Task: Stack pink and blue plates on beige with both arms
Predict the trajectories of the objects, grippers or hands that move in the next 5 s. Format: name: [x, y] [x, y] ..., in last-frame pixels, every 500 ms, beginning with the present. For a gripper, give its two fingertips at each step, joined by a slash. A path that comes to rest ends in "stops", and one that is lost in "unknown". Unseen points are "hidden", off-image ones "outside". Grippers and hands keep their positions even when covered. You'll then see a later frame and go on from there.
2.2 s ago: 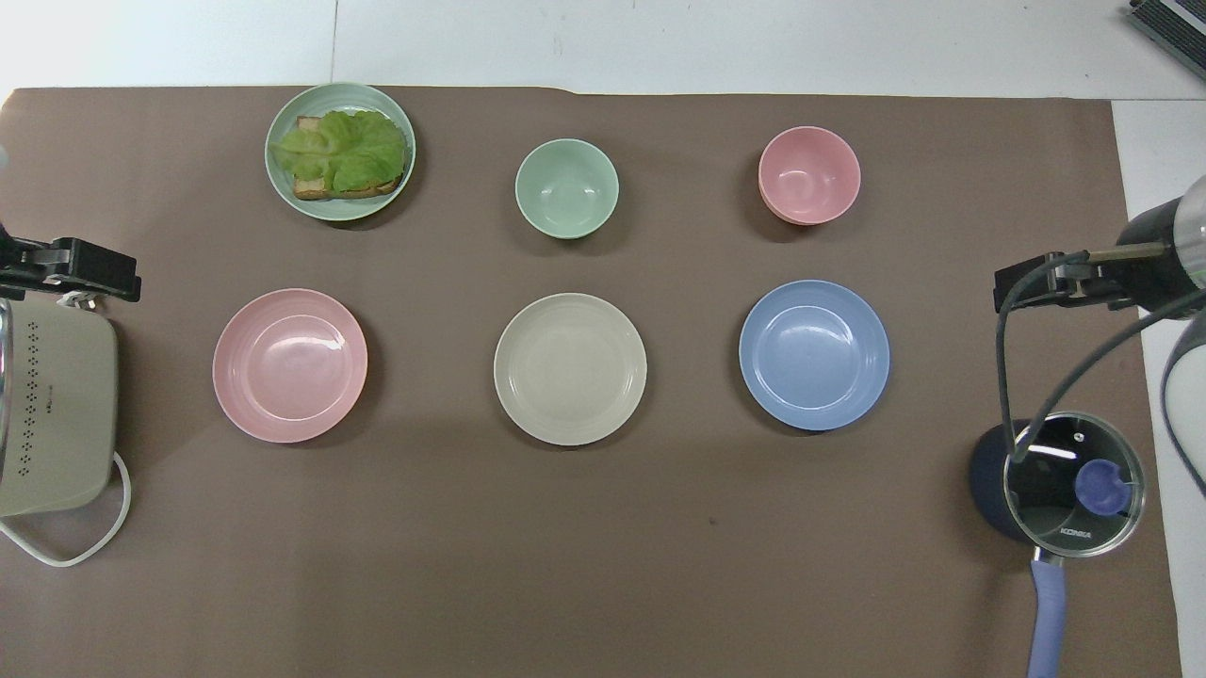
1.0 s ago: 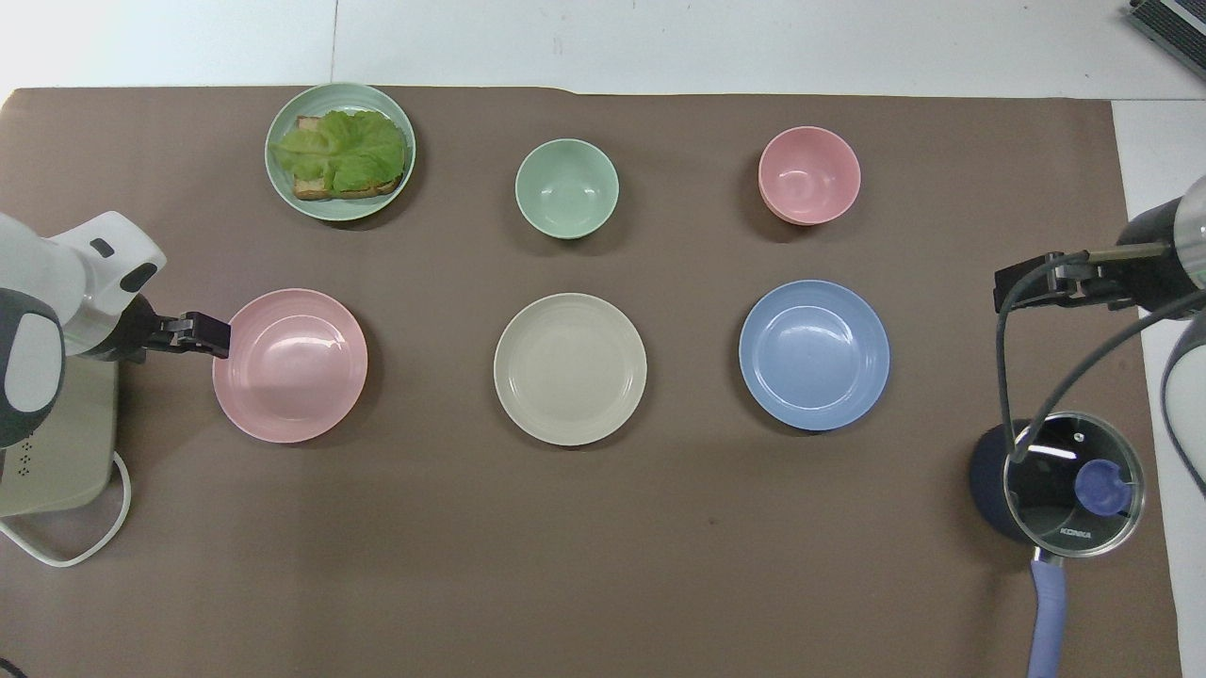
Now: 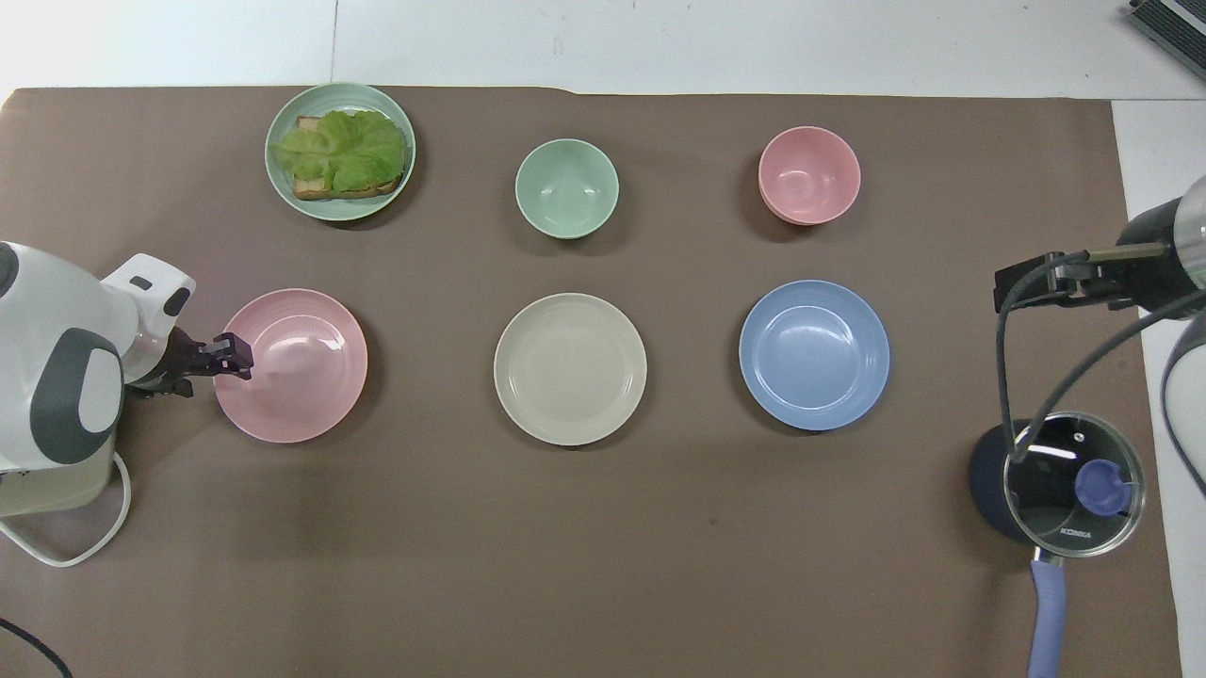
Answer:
pink plate: [290, 365] [290, 365] [294, 364] [297, 362] [352, 358] [461, 366] [548, 367] [567, 372] stops
robot's left gripper: [248, 370]/[191, 388] [241, 381]/[216, 390] [238, 384]/[218, 391] [229, 388]/[227, 388] [275, 380]/[272, 381] [396, 380]/[393, 380] [485, 382]/[482, 383] [503, 379]/[475, 387] [406, 319]/[335, 331] [260, 273]/[177, 279] [218, 281]/[122, 287]

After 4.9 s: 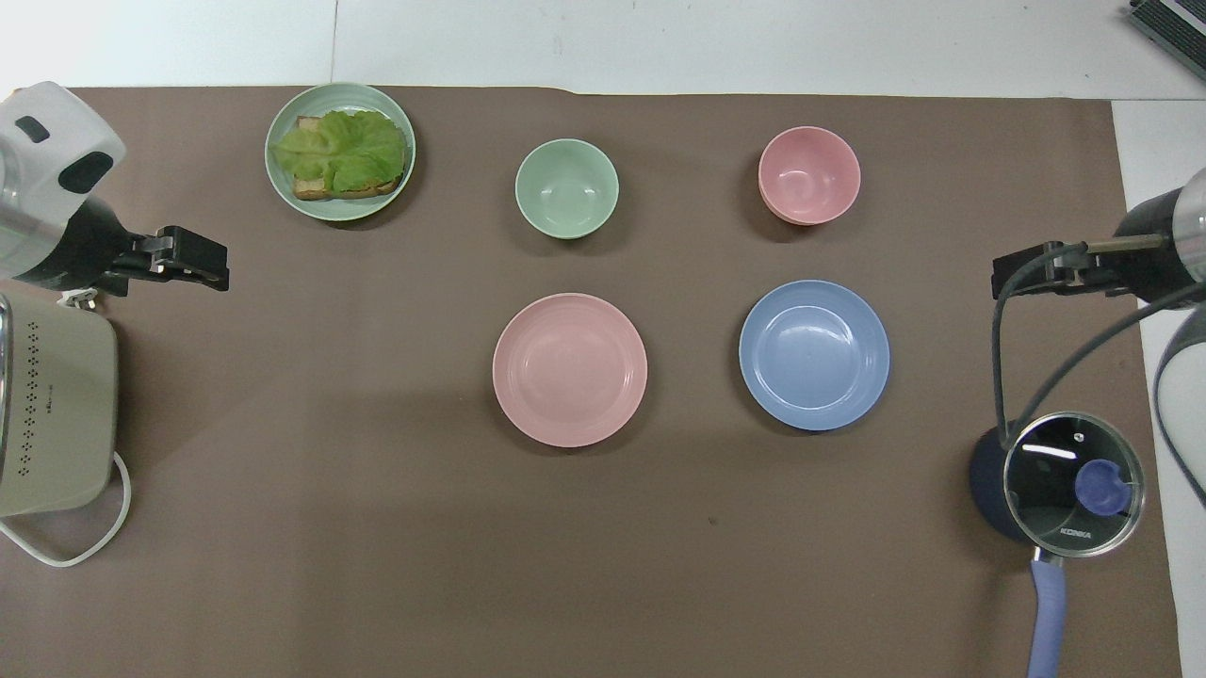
blue plate: [814, 354] [814, 354] [814, 354] [814, 354] [813, 354] [806, 351] [787, 341] [763, 333] [724, 332] [637, 344] [583, 370]
robot's left gripper: [221, 280]/[127, 286] [198, 281]/[101, 287] [177, 279]/[80, 288] stops
robot's right gripper: [1106, 283]/[1001, 286] [1063, 270]/[966, 273] [965, 276]/[888, 280] [915, 307]/[848, 311] [899, 331]/[849, 337] [873, 340]/[867, 341] [858, 333]/[855, 333] [839, 323]/[835, 323] [804, 322]/[801, 322] [717, 341]/[714, 340] [667, 368]/[663, 368]

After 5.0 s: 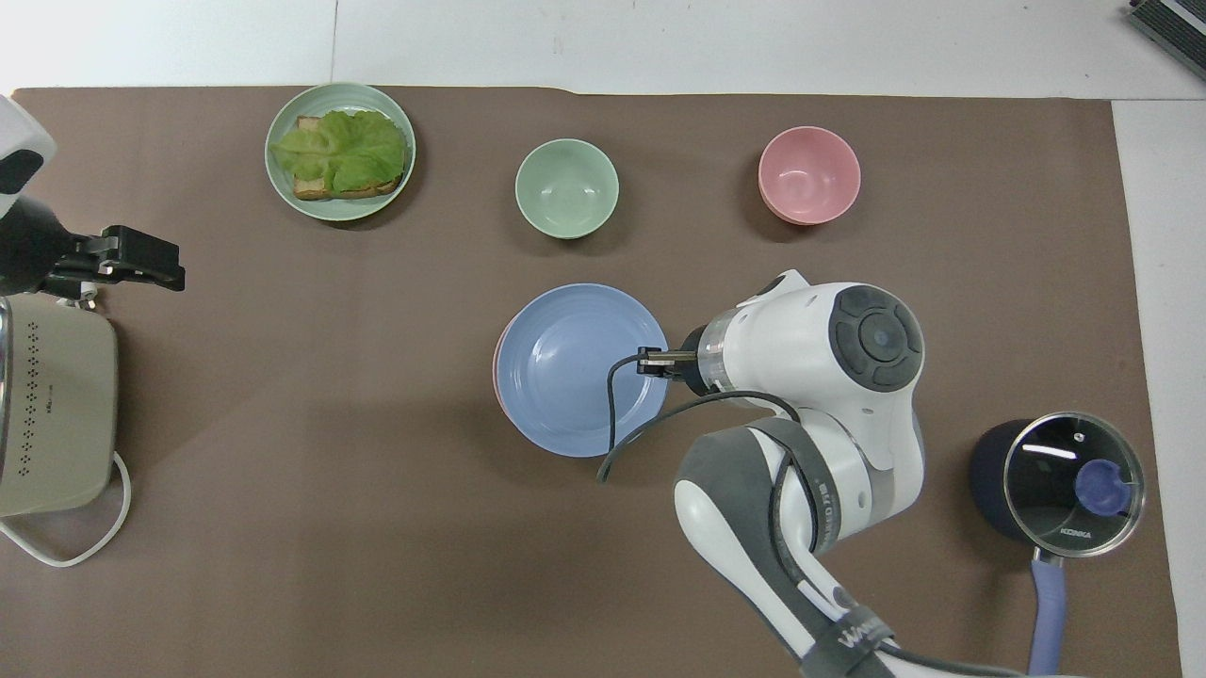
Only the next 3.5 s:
robot's right gripper: [666, 369]/[663, 368] [645, 377]/[641, 376] [645, 375]/[632, 374] [670, 353]/[606, 347] [796, 291]/[723, 281] [947, 264]/[862, 254] [1043, 275]/[946, 269] [1088, 291]/[983, 286]

